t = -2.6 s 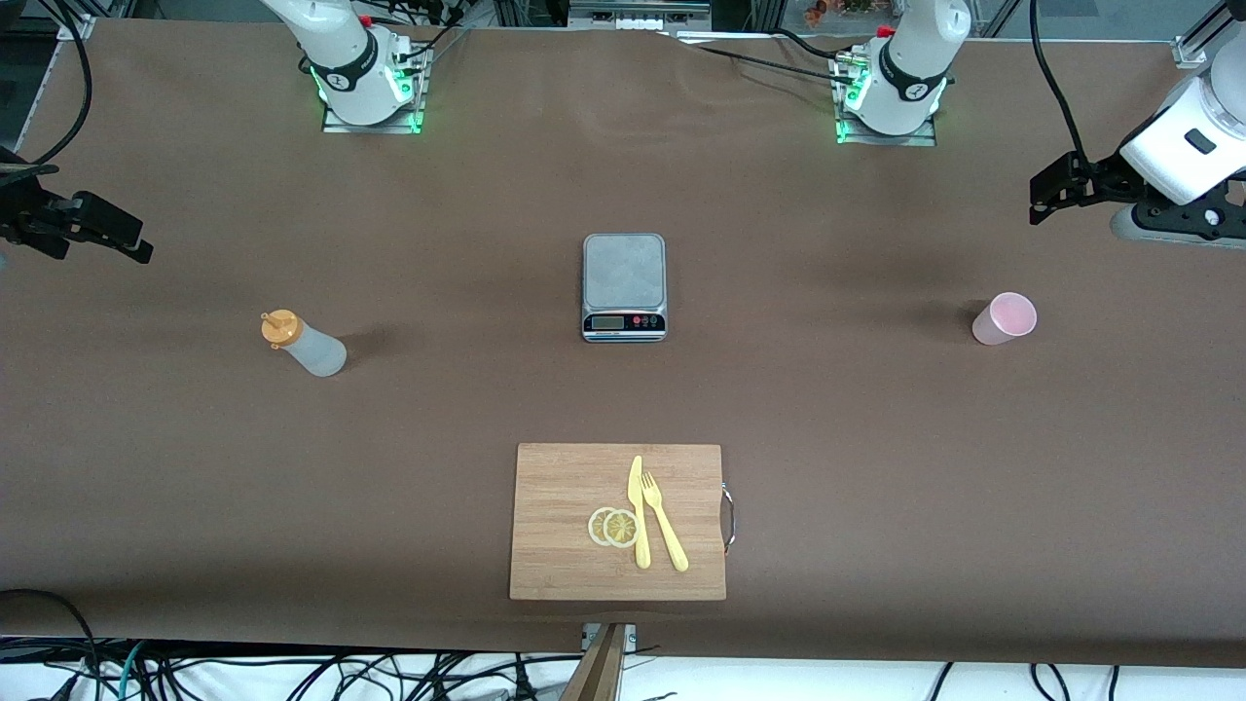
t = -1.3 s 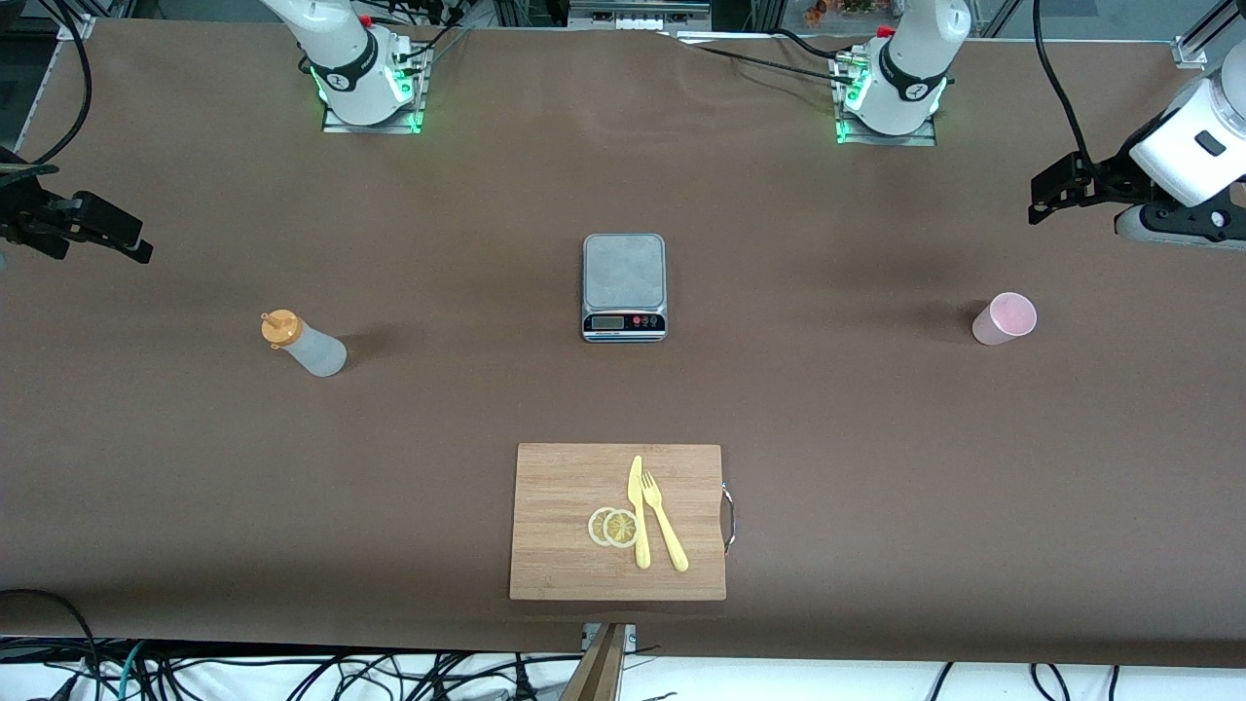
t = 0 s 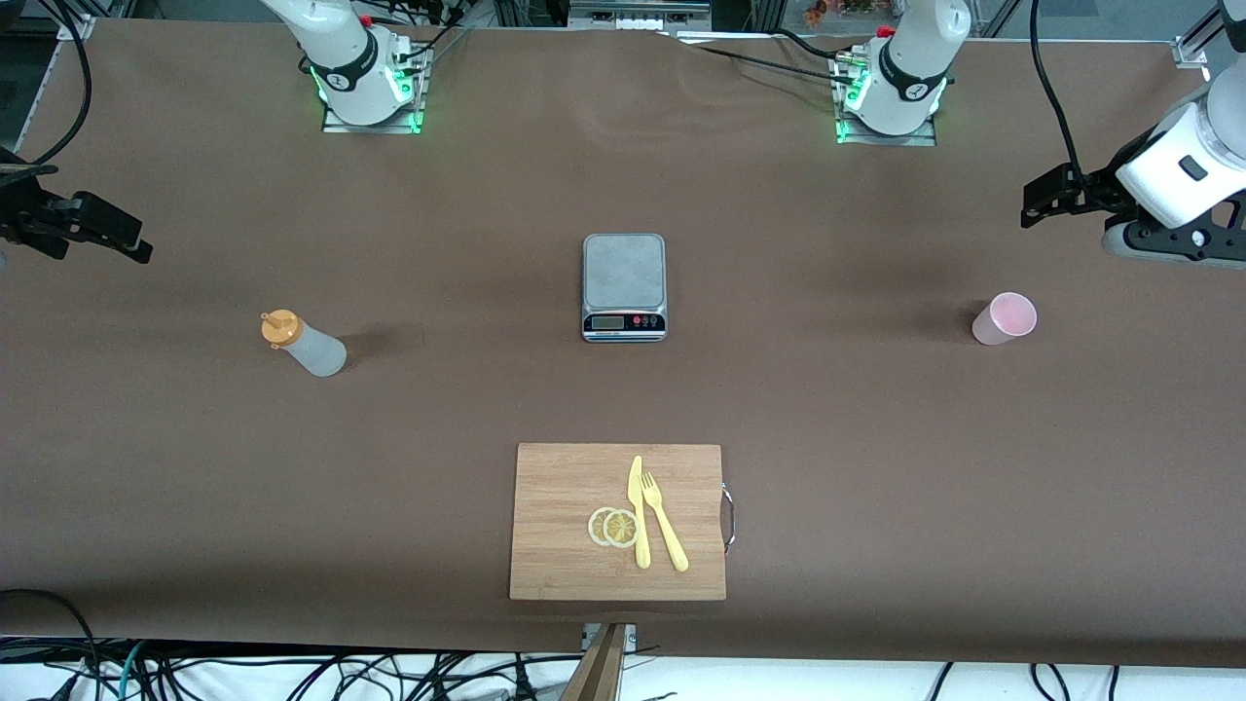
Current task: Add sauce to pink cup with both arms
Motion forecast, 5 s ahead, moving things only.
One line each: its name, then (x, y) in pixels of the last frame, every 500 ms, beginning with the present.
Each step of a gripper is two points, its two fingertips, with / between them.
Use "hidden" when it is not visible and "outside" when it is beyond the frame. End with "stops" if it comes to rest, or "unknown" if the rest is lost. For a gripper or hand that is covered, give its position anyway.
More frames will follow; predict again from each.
pink cup: (1005, 317) (1005, 317) (1005, 317) (1005, 317) (1005, 317) (1005, 317) (1005, 317) (1005, 317) (999, 319) (971, 321) (877, 312)
robot's left gripper: (1027, 219)/(1104, 227) (1043, 224)/(1117, 229) (1071, 249)/(1143, 248) (1071, 294)/(1134, 296) (1050, 315)/(1110, 319) (1026, 312)/(1080, 316) (1021, 314)/(1057, 318) (1027, 319)/(1031, 319) (1023, 321)/(1025, 321) (1002, 322)/(1004, 322) (903, 317)/(905, 317)

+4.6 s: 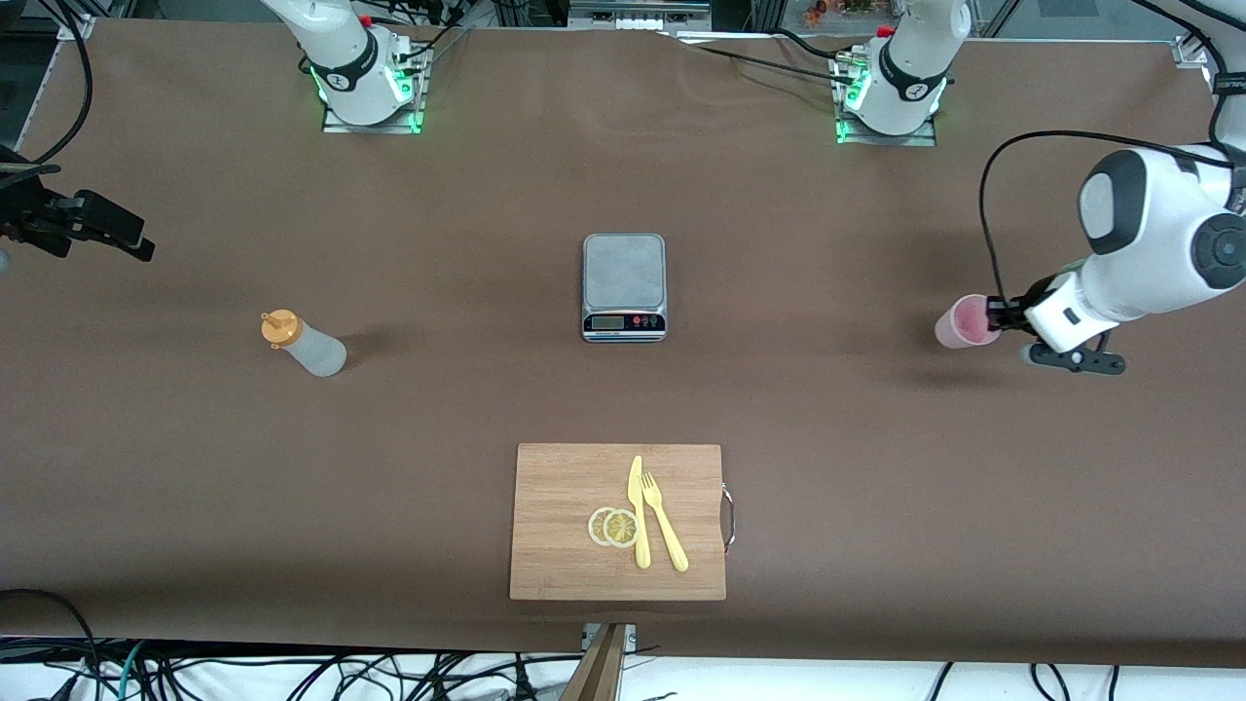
pink cup: (966, 321) (857, 309) (727, 278) (642, 259) (623, 263) stops
robot's left gripper: (992, 324)/(994, 324) (885, 313)/(887, 314) (744, 275)/(747, 275) (649, 247)/(651, 247) (643, 263)/(646, 263) (631, 263)/(654, 261) (627, 256)/(679, 249) (657, 235)/(716, 228) (758, 254)/(825, 254) (873, 244)/(946, 256) (986, 227)/(1067, 234)
robot's right gripper: (69, 250)/(147, 254) (69, 250)/(147, 254) (69, 250)/(147, 254) (68, 250)/(146, 254) (68, 250)/(146, 254) (67, 250)/(145, 255) (56, 259)/(136, 264) (50, 260)/(130, 266) (59, 279)/(141, 259) (84, 311)/(147, 264) (115, 324)/(154, 264)

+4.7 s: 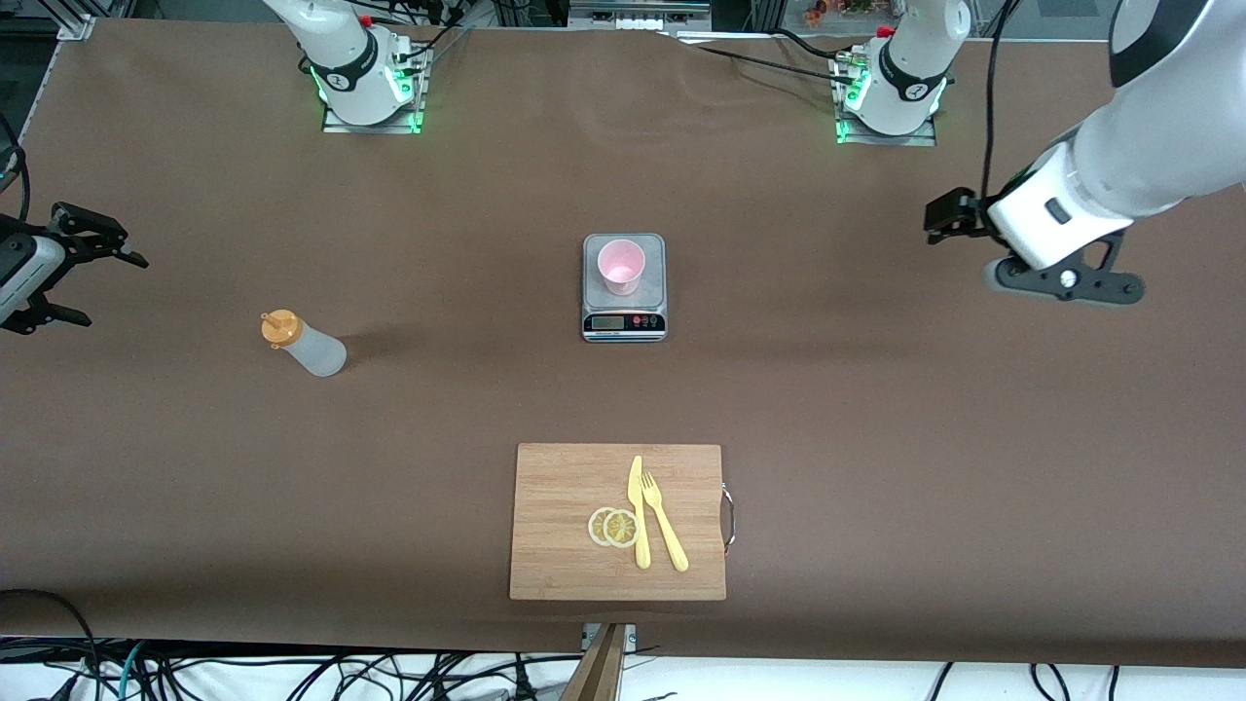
sauce bottle with orange cap: (306, 343) (306, 343) (306, 343) (306, 343) (306, 343) (306, 343) (306, 343) (306, 344) (306, 349) (310, 357) (338, 371)
robot's left gripper: (931, 235)/(1008, 247) (1034, 229)/(1114, 238) stops
robot's right gripper: (88, 318)/(142, 265) (136, 331)/(162, 270) (190, 351)/(196, 291) (226, 359)/(228, 303) (256, 362)/(256, 309) (276, 368)/(275, 316) (302, 376)/(301, 324) (314, 374)/(312, 325) (320, 361)/(318, 337) (319, 363)/(318, 345) (344, 382)/(344, 362)

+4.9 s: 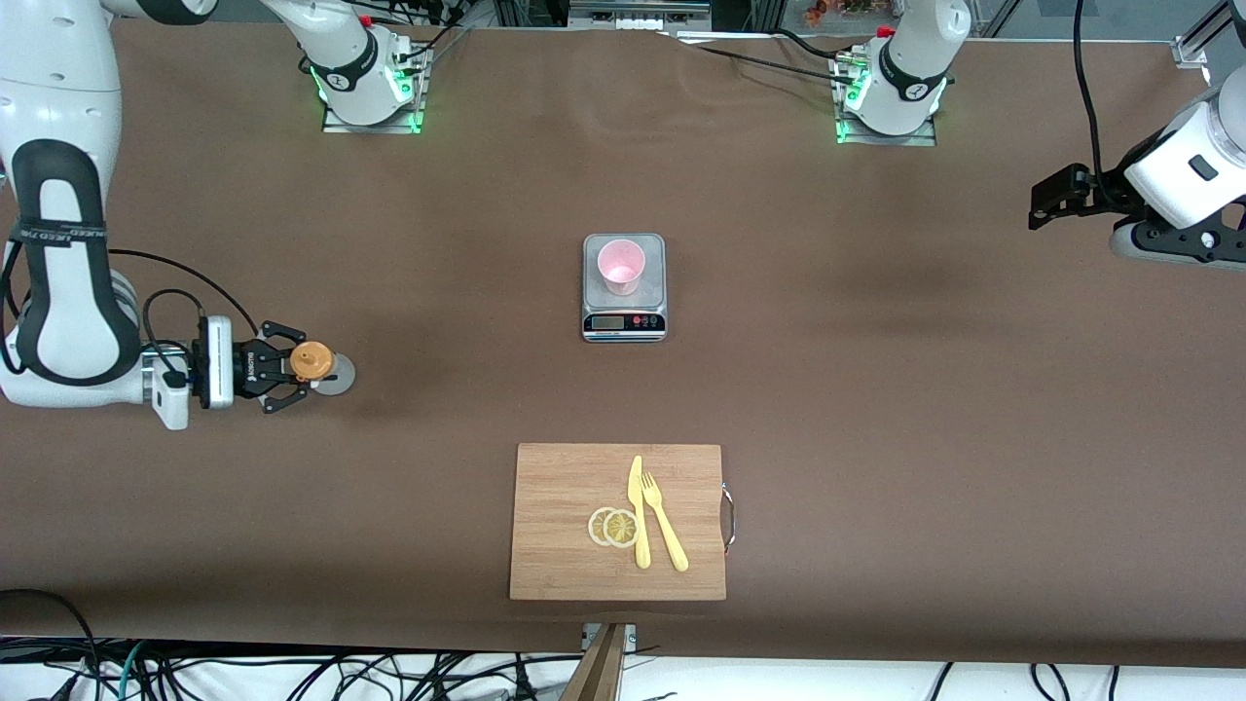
sauce bottle with orange cap: (321, 368) (397, 378) (487, 356) (502, 327) (516, 298) (530, 271) (534, 267) (536, 263) (539, 260) stops
robot's right gripper: (336, 376)/(336, 357) (408, 392)/(408, 372) (478, 369)/(480, 348) (514, 337)/(517, 316) (520, 304)/(522, 282) (531, 289)/(534, 268) (535, 280)/(538, 260) (536, 277)/(539, 255) (535, 276)/(538, 255) (537, 267)/(540, 246) (534, 263)/(537, 242)

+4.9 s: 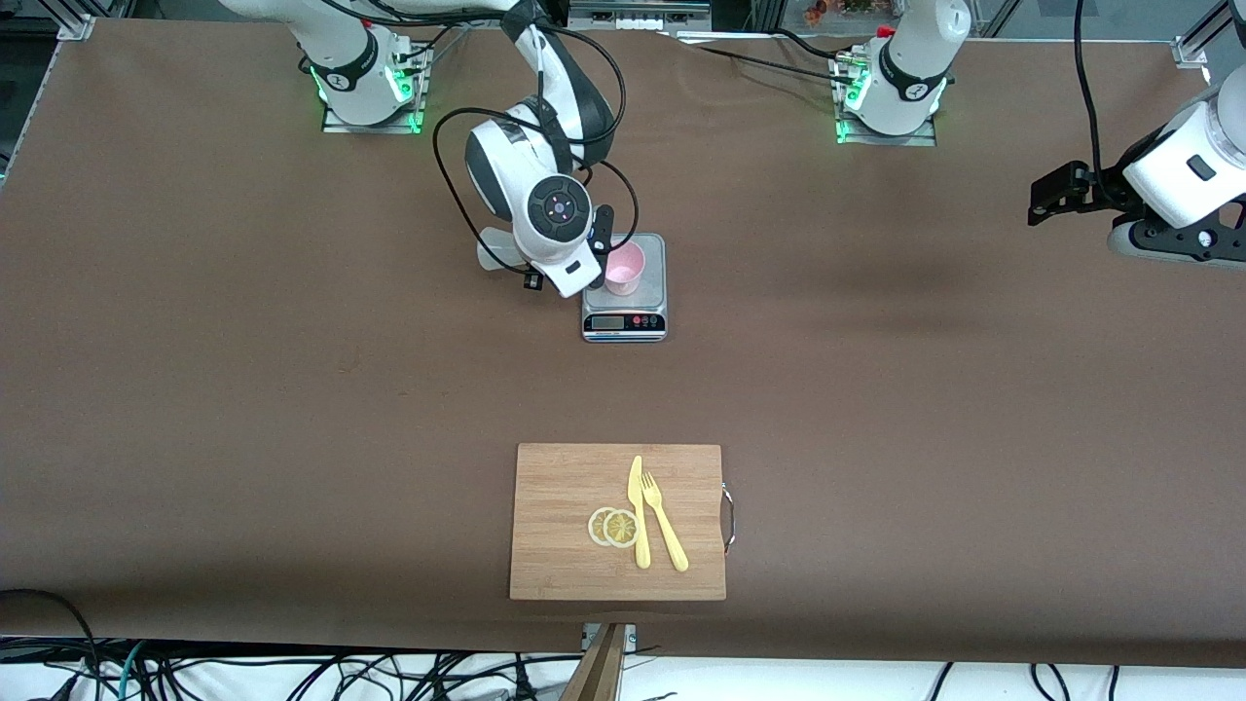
sauce bottle with orange cap: (541, 253) (543, 253) (544, 253) (542, 253) (506, 269) (407, 285) (303, 291) (276, 304) (302, 320) (314, 326) (315, 327)
robot's right gripper: (534, 265)/(537, 244) (536, 263)/(540, 243) (536, 264)/(540, 244) (533, 268)/(538, 244) (503, 277)/(509, 250) (405, 297)/(408, 267) (307, 305)/(305, 275) (281, 312)/(280, 284) (321, 334)/(321, 310) (325, 342)/(325, 310) (313, 356)/(314, 308)

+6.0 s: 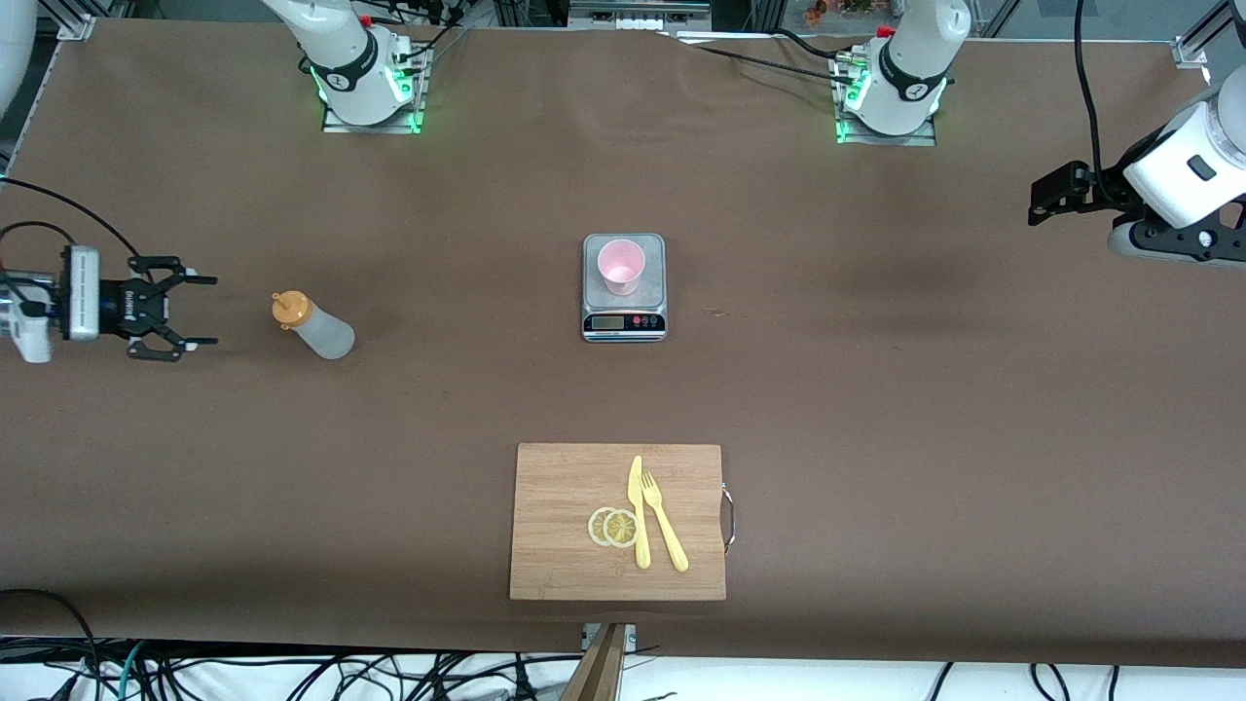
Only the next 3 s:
robot's right gripper: (215, 339)/(215, 282) (169, 334)/(178, 272) (129, 327)/(169, 273) (106, 297)/(178, 271) (69, 279)/(153, 266) (58, 273)/(143, 263) (34, 268)/(122, 260)

